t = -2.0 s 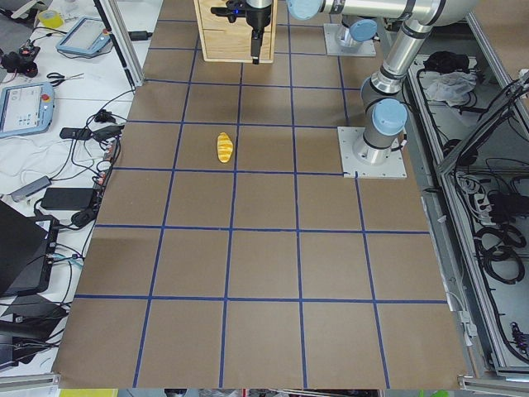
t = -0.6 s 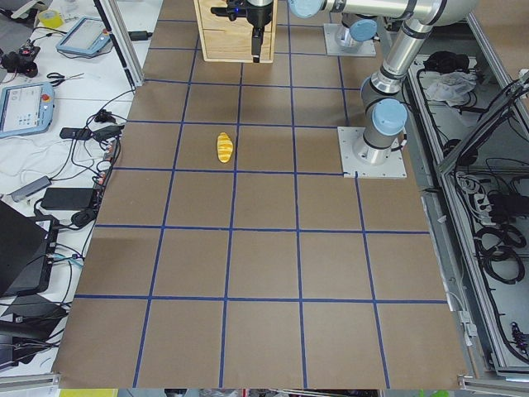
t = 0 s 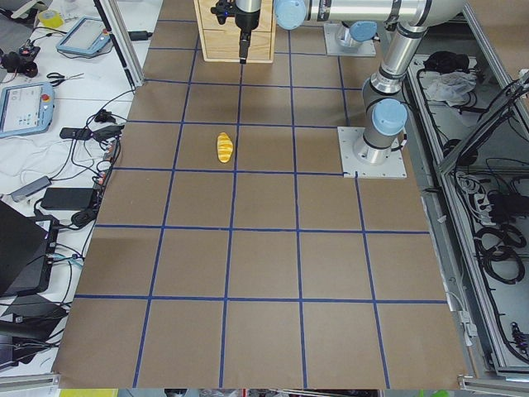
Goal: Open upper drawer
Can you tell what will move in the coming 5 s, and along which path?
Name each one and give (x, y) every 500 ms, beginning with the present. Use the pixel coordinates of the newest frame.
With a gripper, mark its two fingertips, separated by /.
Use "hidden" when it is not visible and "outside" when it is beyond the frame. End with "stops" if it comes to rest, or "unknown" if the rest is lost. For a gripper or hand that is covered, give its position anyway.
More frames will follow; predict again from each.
robot's left gripper: (246, 66)/(247, 49) (240, 56)/(241, 38) (237, 45)/(236, 26) (239, 41)/(236, 21) (238, 35)/(234, 16) (238, 33)/(233, 14) (239, 33)/(234, 15) (239, 34)/(235, 16) (241, 33)/(237, 15) (240, 35)/(236, 17) (237, 37)/(235, 19)

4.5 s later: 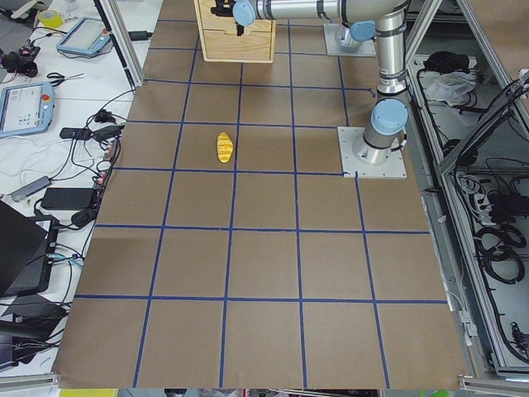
wooden drawer with black handle: (235, 5) (235, 5) (235, 6) (235, 7) (235, 13) (235, 17) (235, 20) stops
robot's left gripper: (240, 36)/(236, 17) (237, 37)/(235, 20) (234, 38)/(232, 20) (230, 42)/(229, 24) (226, 47)/(225, 30) (223, 51)/(222, 34) (222, 54)/(221, 37) (221, 56)/(220, 39) (222, 56)/(221, 39) (225, 46)/(224, 28) (227, 53)/(227, 35)

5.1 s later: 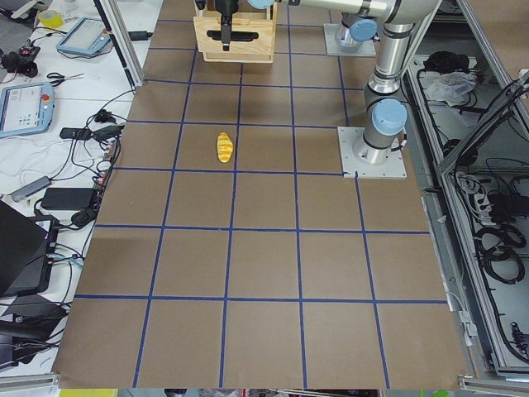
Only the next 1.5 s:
robot's left gripper: (230, 53)/(230, 36) (240, 67)/(240, 51) (243, 69)/(245, 53) (247, 68)/(249, 52)

